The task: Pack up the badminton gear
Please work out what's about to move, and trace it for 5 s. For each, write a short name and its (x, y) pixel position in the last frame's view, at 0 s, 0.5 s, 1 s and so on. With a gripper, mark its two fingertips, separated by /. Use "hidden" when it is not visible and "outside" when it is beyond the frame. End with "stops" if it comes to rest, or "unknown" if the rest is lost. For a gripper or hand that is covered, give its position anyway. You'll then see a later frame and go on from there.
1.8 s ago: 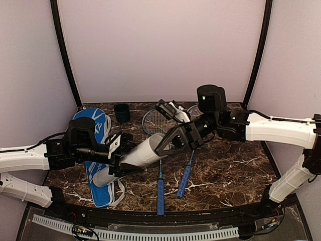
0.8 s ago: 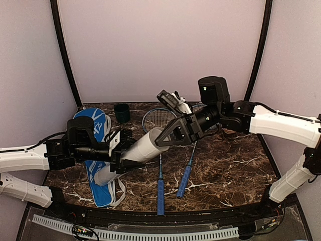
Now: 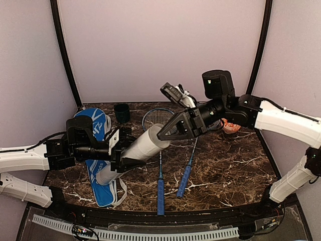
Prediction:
white shuttlecock tube: (134, 154) (134, 154) (135, 155) (136, 156) (136, 157) (136, 159) (136, 159) (137, 148) (139, 132) (144, 128) (148, 127)
robot's left gripper: (145, 144)/(146, 163) (145, 144)/(146, 162) (146, 145)/(147, 164) (147, 146)/(148, 164) (149, 148)/(149, 166) (149, 150)/(148, 168) (149, 152)/(148, 170) (150, 139)/(150, 157) (149, 114)/(157, 128) (151, 95)/(162, 100) (150, 100)/(158, 101)
robot's right gripper: (160, 138)/(159, 137) (163, 127)/(161, 126) (172, 118)/(172, 116) (165, 130)/(166, 126) (161, 137)/(163, 134) (160, 143)/(160, 139) (159, 145)/(159, 142) (167, 133)/(166, 127) (187, 106)/(188, 99) (162, 130)/(169, 124) (143, 127)/(149, 123)

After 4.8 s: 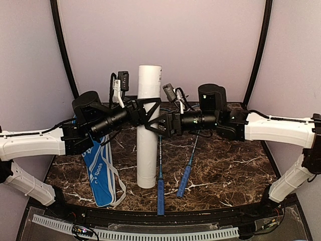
white shuttlecock tube: (148, 126) (150, 128) (172, 127) (220, 141) (232, 155) (235, 159) stops
robot's left gripper: (150, 98)/(160, 100) (147, 100)/(155, 101) (133, 100)/(148, 101) (123, 109)/(140, 111) (117, 113)/(135, 115) (105, 126)/(125, 124) (83, 129)/(99, 124) (93, 141)/(100, 139) (102, 147)/(104, 147) (115, 136)/(122, 135) (101, 137)/(108, 135)
robot's right gripper: (146, 127)/(154, 122) (143, 128)/(147, 125) (171, 116)/(176, 115) (215, 138)/(224, 136) (224, 151)/(232, 148) (224, 155)/(239, 149) (217, 127)/(236, 124) (208, 120)/(225, 118) (208, 120)/(224, 118) (204, 118)/(219, 117) (194, 121)/(207, 121)

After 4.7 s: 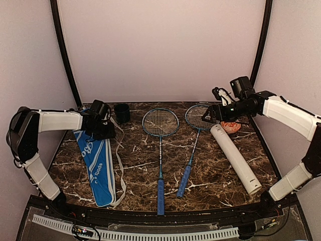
robot's left gripper: (107, 136)/(115, 135) (102, 140)/(108, 139) (105, 140)/(106, 140) (103, 137)/(103, 137) (97, 144)/(102, 144) (98, 148)/(104, 148) (99, 150)/(104, 150) (98, 148)/(103, 149) (100, 151)/(105, 152) (100, 151)/(106, 151) (102, 150)/(108, 151)
robot's right gripper: (202, 119)/(216, 118) (192, 122)/(205, 121) (192, 122)/(205, 122) (192, 123)/(205, 122) (190, 125)/(204, 124) stops

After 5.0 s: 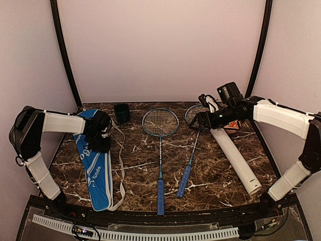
blue racket bag: (96, 156) (96, 155) (94, 154) (95, 157) (99, 155) (97, 157) (96, 157) (97, 155) (98, 152) (100, 152) (105, 158)
blue badminton racket: (160, 156) (160, 156) (160, 156) (160, 156) (160, 156) (160, 156) (160, 156) (160, 155) (161, 152) (166, 143) (175, 135)
robot's left gripper: (102, 150)/(108, 151) (106, 149)/(106, 149) (101, 141)/(101, 141) (106, 150)/(106, 150) (102, 139)/(102, 139) (101, 142)/(101, 142) (100, 142)/(101, 142) (99, 139)/(99, 139) (92, 131)/(92, 131) (95, 118)/(95, 117) (101, 87)/(101, 87)
robot's right gripper: (189, 127)/(203, 126) (189, 127)/(202, 126) (180, 132)/(192, 131) (179, 132)/(191, 130) (166, 142)/(174, 142) (160, 150)/(166, 153) (156, 148)/(161, 150) (158, 150)/(160, 151) (161, 149)/(161, 149) (167, 136)/(167, 137) (176, 127)/(177, 127)

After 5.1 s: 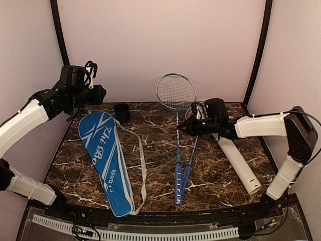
blue racket bag: (106, 160) (106, 160) (106, 160) (106, 160) (106, 156) (116, 141) (131, 133) (136, 139) (155, 143) (154, 146) (152, 152)
blue badminton racket: (178, 133) (179, 137) (179, 138) (179, 138) (179, 138) (182, 136) (190, 135) (191, 152) (193, 168) (183, 167) (171, 161)
robot's left gripper: (100, 93)/(105, 93) (103, 140)/(113, 140) (107, 146)/(120, 146) (110, 148)/(118, 148) (107, 142)/(108, 142) (100, 112)/(100, 112) (126, 115)/(126, 115) (142, 128)/(142, 128) (153, 124)/(153, 124) (157, 127)/(157, 127) (156, 138)/(157, 138)
robot's right gripper: (178, 128)/(178, 128) (178, 132)/(179, 132) (179, 134)/(179, 134) (179, 133)/(179, 133) (179, 133)/(179, 134) (180, 133)/(181, 133) (193, 128)/(193, 128) (188, 152)/(188, 152) (194, 164)/(194, 165) (179, 159)/(179, 159) (166, 154)/(167, 154)

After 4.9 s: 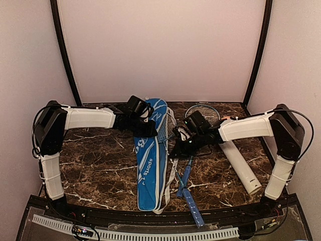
blue badminton racket: (174, 162) (165, 159) (160, 161) (160, 161) (160, 161) (159, 159) (157, 155) (156, 152) stops
robot's left gripper: (157, 135)/(157, 135) (157, 140)/(157, 140) (157, 140)/(157, 140) (156, 141)/(156, 141) (156, 141)/(156, 141) (156, 140)/(156, 140) (157, 140)/(157, 140) (156, 139)/(159, 139) (140, 151)/(147, 151) (142, 187)/(147, 188) (150, 186)/(155, 188)
robot's right gripper: (170, 157)/(170, 157) (161, 151)/(161, 151) (160, 152)/(169, 154) (166, 186)/(174, 186) (163, 199)/(171, 198) (163, 198)/(167, 198) (162, 187)/(166, 188) (159, 183)/(162, 184) stops

